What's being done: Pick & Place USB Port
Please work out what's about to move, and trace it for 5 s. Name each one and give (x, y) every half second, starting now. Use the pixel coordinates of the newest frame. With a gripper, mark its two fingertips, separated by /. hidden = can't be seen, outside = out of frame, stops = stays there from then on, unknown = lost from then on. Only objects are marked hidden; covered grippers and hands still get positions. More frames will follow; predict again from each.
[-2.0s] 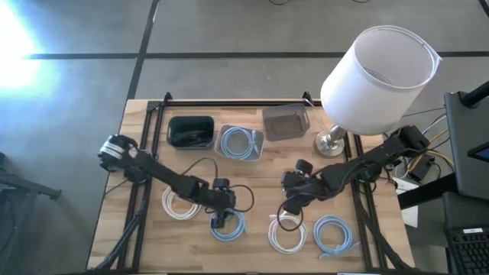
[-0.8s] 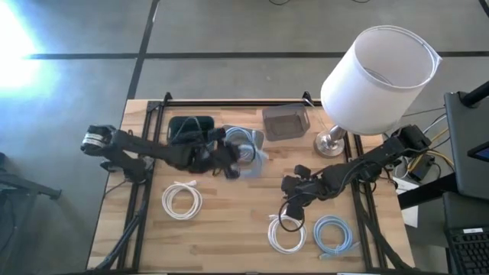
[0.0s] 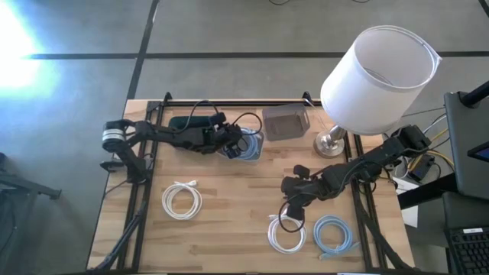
blue coiled cable: (333, 235) (333, 235) (333, 235) (333, 235) (332, 233) (330, 231) (328, 229) (325, 229) (319, 225) (299, 209) (285, 188)
white coiled cable: (287, 233) (287, 233) (287, 233) (287, 233) (287, 233) (287, 233) (287, 233) (287, 233) (284, 232) (272, 225) (272, 225)
robot's left gripper: (235, 128)/(237, 132) (234, 125)/(238, 134) (235, 124)/(240, 134) (236, 124)/(241, 133) (236, 125)/(241, 134) (236, 125)/(241, 134) (237, 126)/(241, 135) (237, 126)/(242, 136) (247, 143)/(250, 152) (260, 159)/(262, 169) (267, 167)/(270, 176)
robot's right gripper: (284, 198)/(285, 192) (289, 202)/(290, 198) (314, 224)/(315, 219) (326, 227)/(328, 221) (322, 219)/(322, 214) (320, 223)/(321, 216) (321, 217)/(321, 207) (325, 220)/(326, 209) (320, 215)/(320, 213) (300, 195)/(301, 192) (285, 170)/(286, 167)

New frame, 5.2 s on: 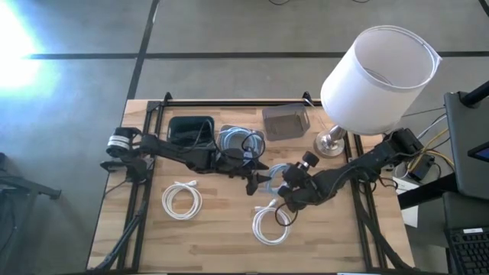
blue coiled cable: (279, 180) (278, 179) (277, 179) (274, 179) (271, 178) (263, 172) (246, 144) (243, 143) stops
robot's left gripper: (269, 167)/(271, 176) (270, 161)/(273, 170) (269, 162)/(272, 171) (269, 166)/(272, 175) (268, 167)/(270, 172) (262, 163)/(262, 166) (240, 137)/(241, 140) (237, 136)/(238, 139) (232, 128)/(234, 132) (232, 119)/(236, 126) (230, 121)/(234, 128)
robot's right gripper: (285, 168)/(286, 166) (285, 168)/(286, 166) (283, 166)/(285, 164) (278, 168)/(279, 166) (278, 171)/(280, 168) (276, 176)/(280, 170) (277, 176)/(281, 169) (277, 176)/(281, 169) (276, 179)/(279, 172) (273, 199)/(275, 192) (277, 214)/(278, 208)

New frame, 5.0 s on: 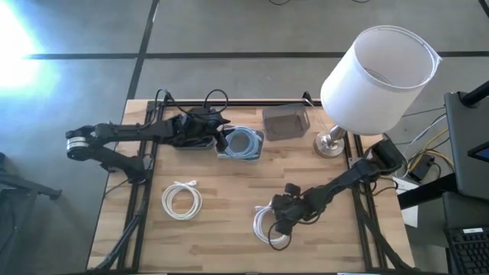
white coiled cable: (272, 225) (272, 225) (265, 211) (266, 174) (266, 149) (269, 135) (269, 134) (263, 145) (262, 149) (261, 152) (260, 154)
robot's left gripper: (230, 121)/(234, 128) (230, 122)/(234, 129) (229, 124)/(233, 131) (230, 126)/(233, 133) (230, 127)/(234, 134) (231, 129)/(234, 136) (232, 129)/(235, 136) (245, 141)/(246, 149) (249, 138)/(250, 146) (250, 136)/(251, 144) (253, 143)/(254, 150)
robot's right gripper: (277, 214)/(278, 208) (274, 212)/(276, 208) (265, 199)/(265, 198) (277, 164)/(278, 163) (279, 142)/(280, 141) (283, 126)/(284, 126) (282, 129)/(282, 129) (277, 139)/(278, 139) (276, 145)/(276, 144) (275, 149)/(276, 149) (274, 149)/(275, 148)

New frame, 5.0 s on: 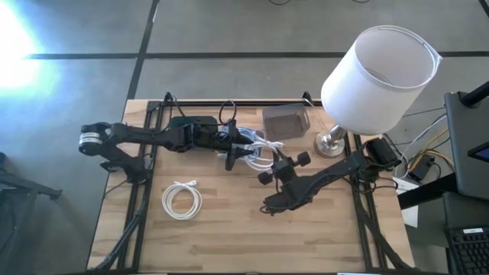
white coiled cable: (260, 154) (260, 154) (260, 154) (259, 154) (262, 153) (272, 141) (287, 121) (281, 119) stops
robot's left gripper: (253, 143)/(254, 150) (255, 138)/(255, 146) (252, 143)/(252, 151) (252, 147)/(252, 148) (253, 144)/(253, 146) (255, 122)/(256, 123) (279, 114)/(280, 116) (277, 113)/(278, 115) (270, 109)/(274, 115) (254, 113)/(258, 119) (221, 139)/(222, 147)
robot's right gripper: (274, 149)/(275, 148) (274, 150)/(275, 149) (274, 150)/(274, 149) (272, 151)/(275, 149) (271, 156)/(277, 152) (277, 171)/(282, 166) (279, 177)/(284, 172) stops

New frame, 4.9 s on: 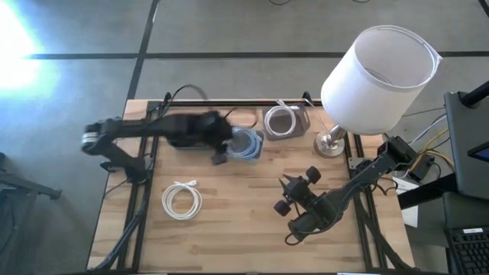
white coiled cable: (182, 201) (182, 201) (182, 201) (188, 198) (211, 195) (237, 178) (259, 152) (281, 127) (288, 119) stops
robot's left gripper: (228, 133)/(230, 141) (190, 172)/(191, 180) (182, 183)/(184, 190) (186, 183)/(188, 189) (206, 184)/(207, 186) (246, 159)/(246, 163) (278, 127)/(279, 130) (279, 108)/(281, 110) (276, 106)/(279, 108) (278, 107)/(282, 112) (267, 112)/(271, 118)
robot's right gripper: (280, 178)/(283, 175) (280, 178)/(283, 175) (280, 177)/(283, 175) (280, 177)/(283, 175) (285, 181)/(287, 179) (300, 188)/(302, 186) (302, 191)/(304, 190) (302, 196)/(304, 194) stops

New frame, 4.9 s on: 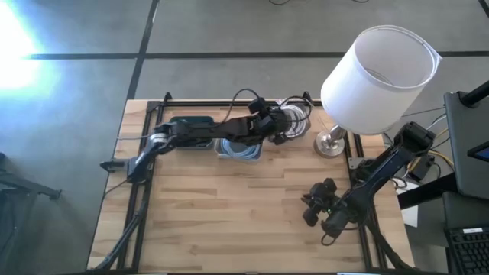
robot's left gripper: (274, 110)/(278, 115) (242, 139)/(245, 146) (210, 163)/(209, 170) (198, 162)/(197, 168) (193, 161)/(193, 165) (193, 156)/(193, 159) stops
robot's right gripper: (302, 198)/(303, 196) (304, 192)/(304, 189) (307, 198)/(306, 196) (305, 187)/(305, 186) (308, 183)/(307, 181) (306, 170)/(306, 168) (306, 174)/(306, 173) (315, 189)/(314, 188) stops

